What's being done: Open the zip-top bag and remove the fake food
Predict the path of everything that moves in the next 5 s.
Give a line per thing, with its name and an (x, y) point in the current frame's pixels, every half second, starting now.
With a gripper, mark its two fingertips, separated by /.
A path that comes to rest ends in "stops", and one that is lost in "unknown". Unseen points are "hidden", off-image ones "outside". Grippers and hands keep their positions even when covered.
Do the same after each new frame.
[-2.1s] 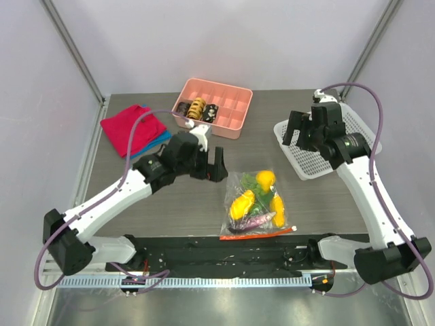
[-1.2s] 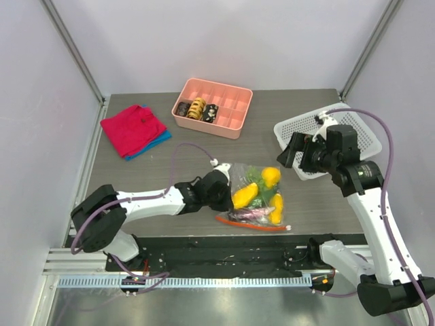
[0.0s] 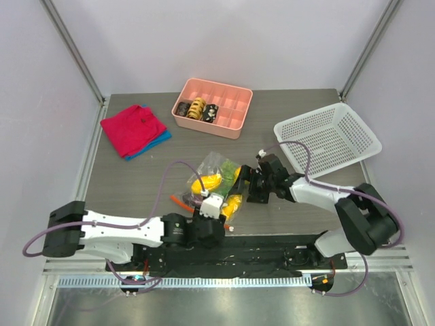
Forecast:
clear zip-top bag with orange zipper: (213, 188) (213, 183) (213, 183) (212, 182) (206, 182) (199, 183) (199, 187) (201, 190) (202, 192) (201, 190) (199, 186)
slim yellow toy corn: (231, 207) (234, 196) (233, 194) (234, 192) hidden (217, 171) stops
purple toy eggplant: (203, 202) (208, 201) (208, 201) (209, 199) hidden (189, 195) (189, 199) (193, 201) (194, 202) (193, 199) (189, 192)
green toy grapes: (228, 175) (218, 171) (218, 170) (217, 167) hidden (213, 184) (213, 188) (213, 189) (214, 191) (214, 190) (212, 186)
yellow toy mango: (207, 183) (202, 182) (202, 182) (201, 181) hidden (202, 192) (201, 197) (202, 199) (203, 200) (201, 199) (198, 195)
round yellow toy lemon: (242, 175) (232, 163) (232, 163) (230, 164) (228, 170) (223, 168) (221, 173) stops
dark green toy cucumber: (222, 190) (222, 184) (222, 183) (221, 181) hidden hidden hidden hidden hidden hidden hidden
robot's left gripper: (208, 227)/(220, 232) (216, 216)/(227, 226) (227, 212)/(232, 217) (234, 205)/(234, 205) (223, 179)/(223, 179) (214, 169)/(214, 169) (214, 169)/(214, 169) (207, 162)/(217, 169) (212, 156)/(221, 161) (221, 155)/(221, 155) (218, 153)/(227, 158)
robot's right gripper: (230, 193)/(247, 200) (241, 162)/(259, 169) (263, 167)/(280, 175) (265, 171)/(283, 178) (260, 164)/(275, 167) (229, 175)/(234, 161) (218, 169)/(223, 153) (214, 164)/(214, 164) (215, 168)/(215, 168) (216, 167)/(216, 167) (216, 161)/(216, 161)

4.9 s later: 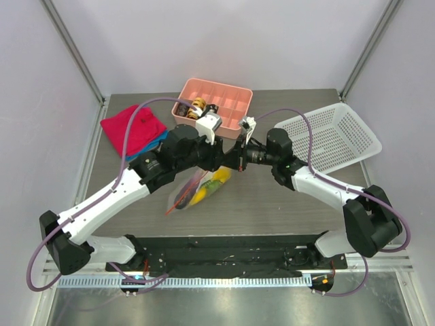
clear zip-top bag with orange zipper: (198, 186) (201, 188) (202, 188) (204, 185) (217, 168) (216, 163) (214, 161) (210, 164) stops
slim yellow toy corn: (218, 174) (219, 174) (220, 175) (222, 173) (231, 159) (230, 154) stops
purple toy eggplant: (188, 192) (191, 194) (192, 195) (195, 192) (206, 180) (204, 174) (199, 170) (198, 173) stops
green toy grapes: (212, 186) (214, 187) (215, 187) (217, 185) (226, 174) (223, 172) (221, 171) stops
yellow toy mango: (198, 195) (200, 196) (201, 197) (203, 195) (211, 185) (207, 184) (202, 182) stops
round yellow toy lemon: (223, 175) (223, 175) (224, 176) (227, 174) (236, 163) (233, 164) stops
robot's left gripper: (219, 153)/(227, 158) (220, 154)/(221, 155) (222, 158)/(222, 158) (218, 160)/(218, 160) (203, 175)/(203, 175) (190, 192)/(190, 192) (190, 156)/(204, 159) (200, 142)/(208, 145) (202, 145)/(210, 148) stops
robot's right gripper: (216, 161)/(216, 161) (216, 162)/(216, 162) (215, 169)/(216, 166) (216, 164)/(216, 163) (232, 140)/(232, 140) (227, 135)/(227, 135) (224, 135)/(224, 135) (223, 137)/(223, 137) stops

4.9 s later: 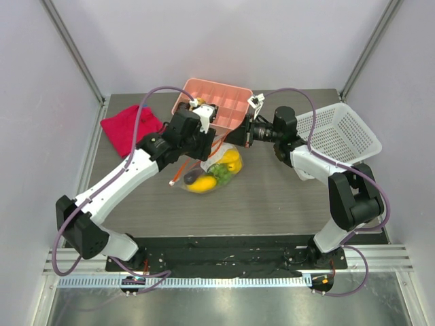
clear zip-top bag with orange zipper: (209, 164) (207, 163) (203, 163) (205, 171) (207, 172) (207, 173) (213, 176) (211, 177) (209, 177) (207, 180) (206, 184)
slim yellow toy corn: (227, 156) (226, 158) (204, 154) (210, 163) (211, 164) (216, 167) (223, 173) stops
purple toy eggplant: (196, 174) (193, 170) (198, 176) (201, 179) (203, 180) (204, 181) (207, 182) (207, 181) (207, 181) (205, 182) (204, 184)
green toy grapes: (220, 173) (218, 173) (202, 169) (197, 172) (198, 173) (198, 174) (198, 175) (198, 175) (198, 175) (200, 175) (204, 175)
yellow toy mango: (201, 184) (199, 182) (195, 185) (195, 190) (197, 190) (198, 191) (199, 191) (199, 190) (198, 190) (195, 189) (192, 188)
round yellow toy lemon: (234, 166) (234, 168) (197, 158) (204, 162) (205, 162) (207, 163) (210, 164) (211, 164) (211, 164) hidden hidden
robot's left gripper: (199, 146)/(211, 152) (200, 145)/(200, 145) (205, 144)/(205, 144) (221, 154)/(221, 154) (223, 154)/(223, 154) (222, 156)/(222, 156) (221, 155)/(221, 155) (224, 155)/(224, 155) (224, 155)/(224, 155) (229, 160)/(229, 160) (229, 162)/(229, 162)
robot's right gripper: (222, 140)/(222, 139) (219, 141)/(220, 140) (221, 138)/(232, 136) (236, 157)/(248, 159) (226, 158)/(236, 164) (223, 164)/(224, 165) (246, 179)/(248, 179) (234, 173)/(243, 171) (213, 187)/(223, 183) (207, 192)/(218, 186) (216, 196)/(216, 196)

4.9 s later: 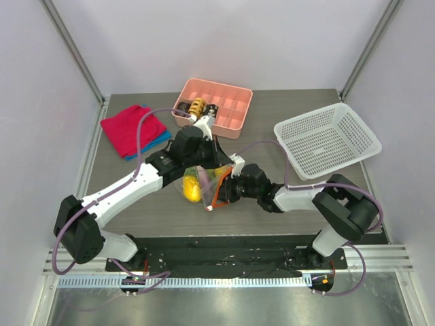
clear zip-top bag with orange zipper: (205, 183) (207, 184) (211, 181) (216, 178) (216, 177) (215, 179) (215, 179) (220, 180) (224, 179) stops
slim yellow toy corn: (222, 173) (222, 175) hidden hidden hidden hidden hidden (238, 185) (266, 163) (301, 134) (309, 133)
purple toy eggplant: (204, 183) (205, 186) hidden (215, 190) (218, 190) (221, 190) (217, 188) (219, 187) (222, 185) stops
green toy grapes: (203, 175) (207, 176) (202, 171) hidden hidden hidden hidden hidden (226, 178) stops
yellow toy mango: (192, 188) (192, 188) hidden (200, 191) (203, 194) (203, 198) (202, 198) (204, 197) (207, 195) stops
round yellow toy lemon: hidden hidden (209, 157) (206, 156) (208, 158) (202, 160) (200, 160) hidden hidden hidden hidden
robot's left gripper: (230, 161)/(230, 161) (225, 169)/(229, 170) (222, 181)/(233, 186) (228, 178)/(228, 178) (233, 174)/(233, 174) (237, 180)/(237, 180) (232, 179)/(232, 179) (226, 174)/(226, 174) (226, 172)/(226, 172) (227, 173)/(227, 173) (230, 170)/(230, 170)
robot's right gripper: (213, 195)/(215, 195) (219, 190)/(219, 190) (230, 192)/(230, 192) (230, 192)/(233, 192) (227, 186)/(238, 183) (222, 183)/(236, 180) (227, 182)/(231, 181) (235, 193)/(242, 192) (261, 180)/(270, 180) (306, 136)/(315, 139) (303, 141)/(315, 146)

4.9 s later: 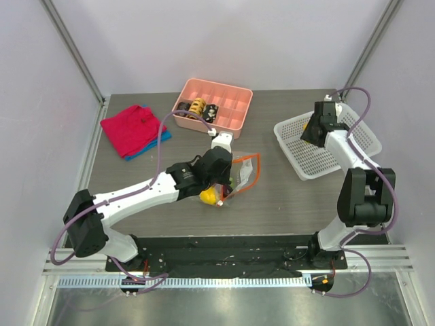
slim yellow toy corn: (309, 133) hidden (334, 156) stops
purple toy eggplant: (224, 183) (223, 182) (222, 182) (225, 185) (225, 187) hidden hidden hidden (243, 184) (278, 159) hidden
robot's left gripper: (229, 171)/(229, 171) (229, 167)/(229, 167) (226, 166)/(226, 166) (229, 166)/(229, 166) (227, 171)/(227, 171) (223, 179)/(223, 179) (223, 180)/(223, 180) (224, 178)/(224, 178) (221, 177)/(221, 177) (206, 167)/(206, 167) (214, 172)/(214, 172)
robot's right gripper: (305, 139)/(313, 142) (290, 139)/(310, 145) (247, 169)/(258, 167) (228, 177)/(240, 174) (220, 191)/(235, 187) (219, 197)/(232, 192) (221, 192)/(232, 188) (226, 187)/(238, 183) (228, 189)/(240, 186) (267, 169)/(281, 168) (314, 139)/(327, 144)

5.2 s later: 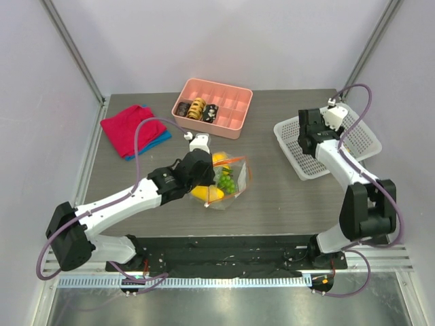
green toy grapes: (226, 182) (225, 181) (224, 181) (224, 181) (224, 183) (227, 184) hidden (228, 180) (230, 180) (232, 169) (260, 126)
round yellow toy lemon: (220, 162) (219, 161) (219, 161) (219, 161) (220, 162) (220, 162) hidden hidden (219, 162) (223, 164) (225, 170)
dark green toy cucumber: (220, 172) (220, 172) (220, 171) hidden hidden hidden hidden hidden hidden (226, 181) (226, 181)
robot's left gripper: (214, 173)/(214, 173) (214, 173)/(214, 173) (215, 171)/(215, 171) (217, 172)/(217, 172) (222, 175)/(222, 175) (228, 178)/(228, 178) (228, 179)/(228, 179) (227, 181)/(227, 181) (221, 179)/(221, 179) (217, 175)/(217, 175) (216, 174)/(216, 174)
robot's right gripper: (322, 138)/(333, 144) (312, 139)/(330, 149) (267, 144)/(293, 146) (237, 174)/(246, 171) (223, 183)/(231, 181) (226, 175)/(235, 177) (223, 182)/(236, 183) (228, 184)/(231, 184) (230, 177)/(231, 177) (239, 168)/(240, 168) (281, 120)/(282, 120)

